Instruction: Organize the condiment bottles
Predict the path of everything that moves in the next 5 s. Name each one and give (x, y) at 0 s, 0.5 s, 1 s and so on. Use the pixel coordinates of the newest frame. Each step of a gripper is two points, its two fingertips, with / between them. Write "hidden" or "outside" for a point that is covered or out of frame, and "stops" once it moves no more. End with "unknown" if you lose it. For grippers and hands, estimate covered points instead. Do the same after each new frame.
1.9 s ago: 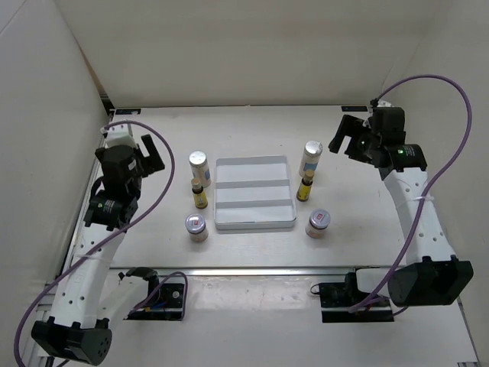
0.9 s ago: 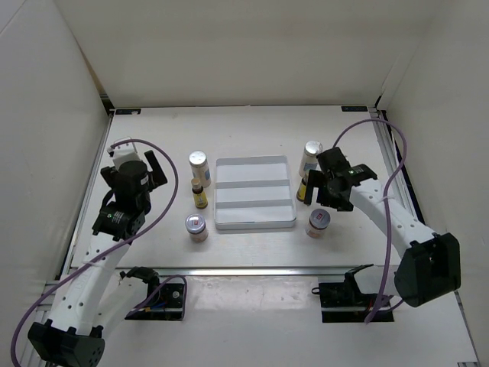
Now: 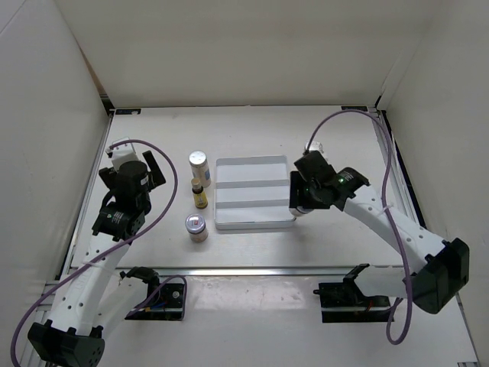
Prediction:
short jar with red-labelled lid: (301, 205) (283, 207) (279, 206) stops
short jar with red-labelled lid: (196, 228) (196, 228) (196, 228) (196, 228) (196, 228) (196, 228) (197, 222) (222, 200) (226, 209) stops
robot's left gripper: (124, 178)/(152, 167) (123, 178)/(151, 167) (130, 184)/(157, 174) (163, 196)/(186, 187) (184, 221)/(210, 216) (181, 230)/(207, 225) (186, 229)/(205, 227) (213, 198)/(233, 200) (217, 211)/(236, 214) (218, 205)/(244, 208) (172, 170)/(201, 168)
robot's right gripper: (292, 204)/(312, 204) (272, 210)/(290, 208) (265, 206)/(291, 203) (264, 173)/(293, 170) (264, 186)/(292, 182) (264, 189)/(292, 185) (264, 189)/(292, 185) (268, 191)/(296, 187) (280, 192)/(309, 188) (297, 183)/(326, 184) (293, 178)/(320, 179)

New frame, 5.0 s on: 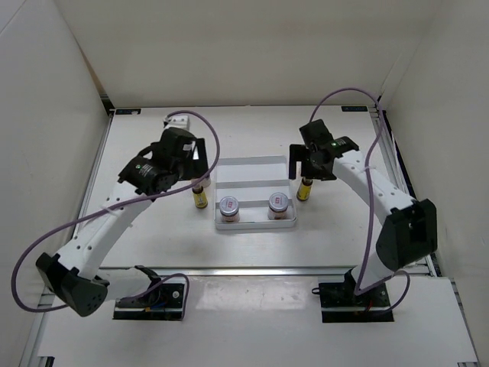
small yellow bottle: (305, 186) (303, 181) (300, 177) (291, 178) (282, 181) stops
small yellow bottle: (199, 193) (199, 193) (199, 193) (199, 193) (199, 193) (199, 193) (199, 193) (210, 179) (221, 181) (223, 184) (225, 186)
robot's left gripper: (176, 169)/(204, 167) (154, 184)/(182, 181) (153, 184)/(181, 180) (155, 185)/(182, 181) (167, 190)/(192, 187) (180, 185)/(205, 185) (191, 189)/(209, 190) (200, 168)/(212, 168) (214, 174)/(225, 175) (218, 180)/(230, 181) (213, 178)/(237, 181)
robot's right gripper: (294, 178)/(321, 179) (294, 179)/(312, 179) (298, 177)/(308, 176) (284, 158)/(295, 157) (277, 177)/(287, 176) (268, 175)/(294, 173) (274, 159)/(302, 158) (288, 168)/(317, 167) (306, 173)/(337, 172) (306, 181)/(336, 181) (305, 182)/(336, 181)

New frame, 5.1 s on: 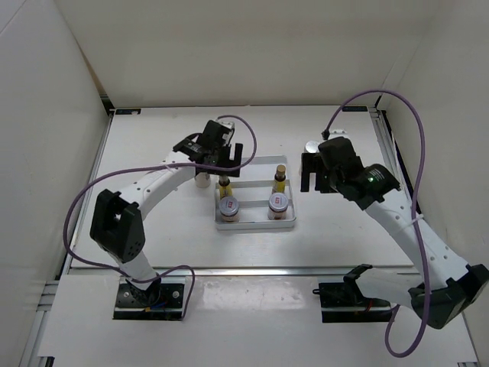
white shaker with silver lid: (310, 159) (310, 159) (310, 159) (311, 160) (294, 146) (280, 155) (277, 162) stops
white shaker with silver lid: (200, 169) (200, 169) (200, 169) (200, 169) (200, 169) (200, 169) (200, 169) (200, 169) (201, 165) (216, 144) (225, 165)
robot's left gripper: (213, 170)/(237, 173) (160, 158)/(187, 157) (147, 182)/(173, 177) (147, 181)/(173, 176) (147, 180)/(173, 175) (147, 180)/(174, 175) (162, 153)/(188, 150) (185, 159)/(209, 157) (192, 162)/(209, 161) (212, 139)/(229, 140) (218, 162)/(234, 164)
robot's right gripper: (304, 182)/(334, 181) (316, 143)/(344, 149) (306, 147)/(330, 152) (305, 153)/(321, 156) (291, 133)/(308, 133) (269, 156)/(285, 153) (267, 156)/(292, 152) (275, 148)/(302, 144) (283, 156)/(311, 153) (294, 163)/(323, 159) (301, 165)/(331, 162)

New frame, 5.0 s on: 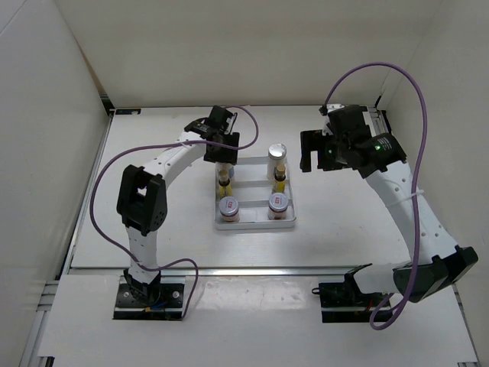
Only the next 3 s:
robot's left gripper: (218, 162)/(234, 164) (206, 151)/(231, 153) (146, 160)/(176, 160) (137, 186)/(166, 184) (130, 183)/(159, 180) (132, 186)/(162, 184) (137, 186)/(166, 185)
robot's right gripper: (301, 165)/(331, 162) (305, 167)/(335, 164) (316, 172)/(348, 170) (324, 178)/(356, 178) (332, 186)/(364, 188) stops

